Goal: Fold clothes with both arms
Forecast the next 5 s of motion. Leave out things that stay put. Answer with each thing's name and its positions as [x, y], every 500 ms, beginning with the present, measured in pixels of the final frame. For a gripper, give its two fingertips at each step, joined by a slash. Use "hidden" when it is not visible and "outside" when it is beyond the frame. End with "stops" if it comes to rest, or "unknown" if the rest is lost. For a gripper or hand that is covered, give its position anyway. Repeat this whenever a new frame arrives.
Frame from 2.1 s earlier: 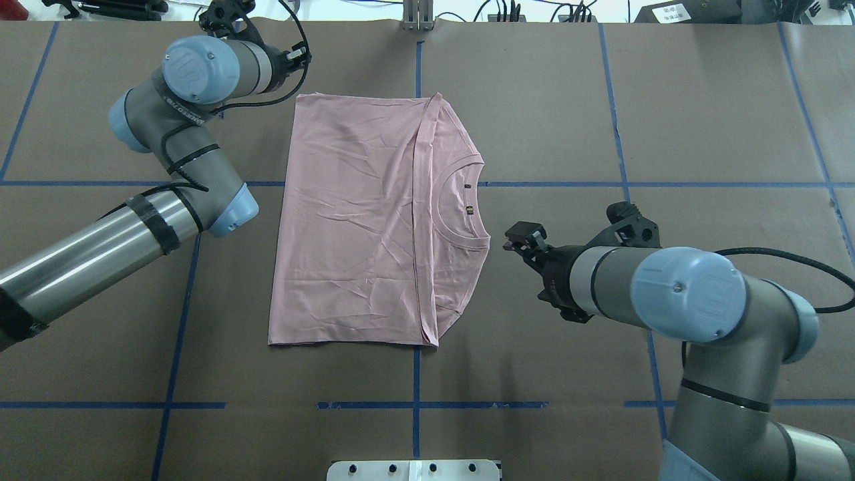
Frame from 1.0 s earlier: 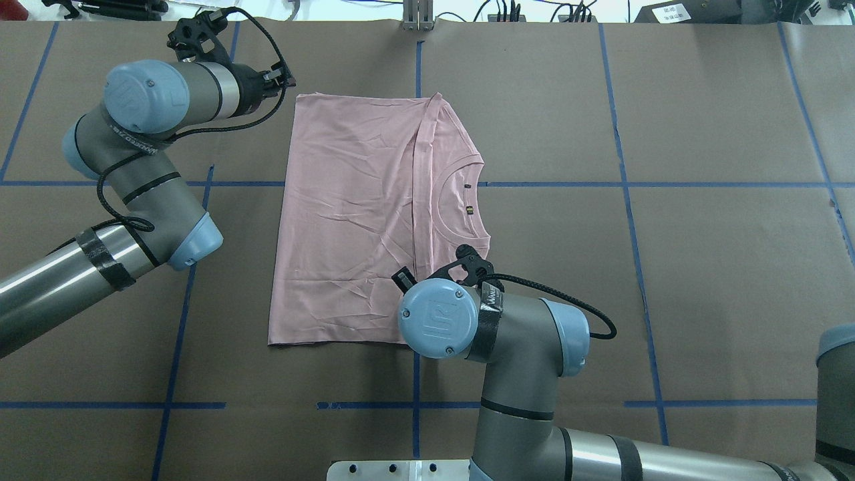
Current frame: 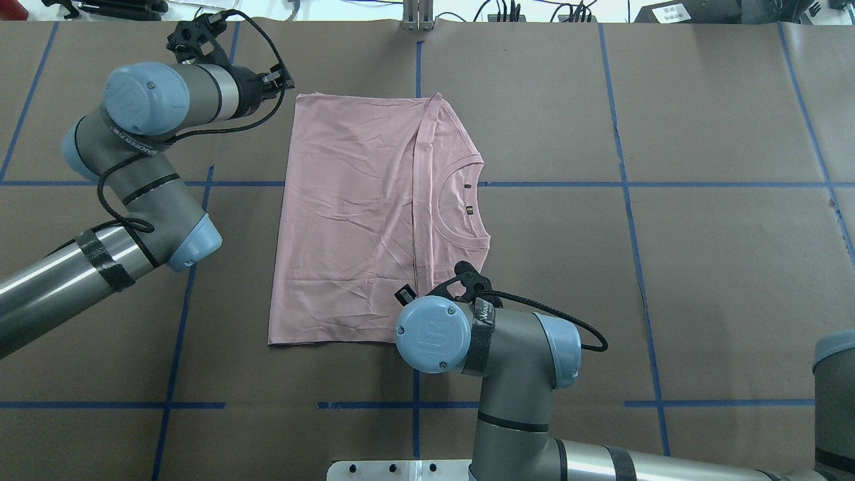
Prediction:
pink shirt: [374, 220] [375, 223] [378, 227] [380, 233] stops
robot's left gripper: [276, 93]/[292, 85] [276, 93]/[293, 84] [280, 115]/[295, 103] [266, 230]/[283, 213] [283, 332]/[305, 312] [277, 365]/[303, 346] [284, 368]/[309, 349] [283, 369]/[307, 352] [283, 371]/[304, 356] stops
robot's right gripper: [420, 310]/[441, 337] [428, 322]/[430, 323] [431, 322]/[432, 323] [442, 328]/[443, 329] stops

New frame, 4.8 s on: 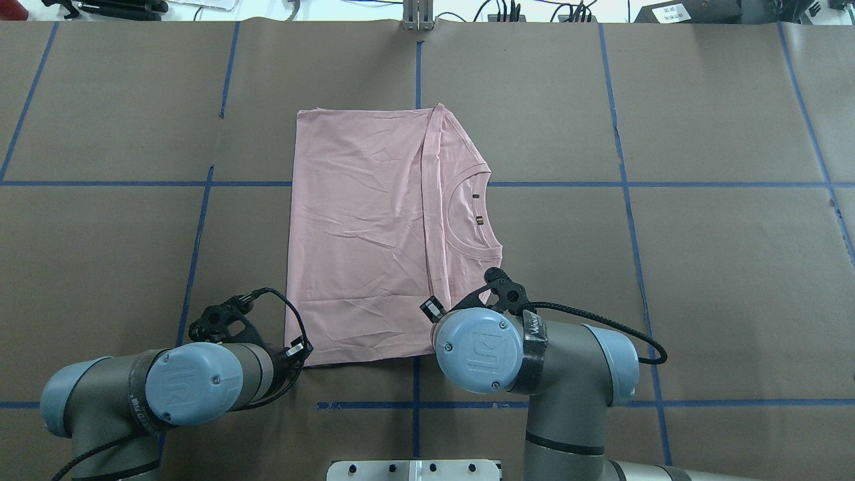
pink shirt: [383, 235] [385, 236] [396, 248] [405, 251] [402, 219] [407, 201] [406, 200] [407, 188] stops
robot's left gripper: [286, 370]/[302, 359] [300, 364]/[301, 363] [303, 361]/[304, 360] [308, 311]/[308, 311] [306, 203]/[306, 203] [304, 172]/[304, 172] [308, 158]/[309, 158] [295, 86]/[309, 79] [239, 99]/[282, 85] [100, 93]/[146, 97] outside
robot's right gripper: [448, 331]/[449, 332] [449, 330]/[450, 332] [460, 339]/[461, 341] [474, 291]/[475, 293] [463, 170]/[464, 172] [447, 128]/[448, 130] [447, 128]/[448, 130] [450, 90]/[459, 106] [480, 75]/[508, 111] [619, 66]/[658, 92] [820, 73]/outside

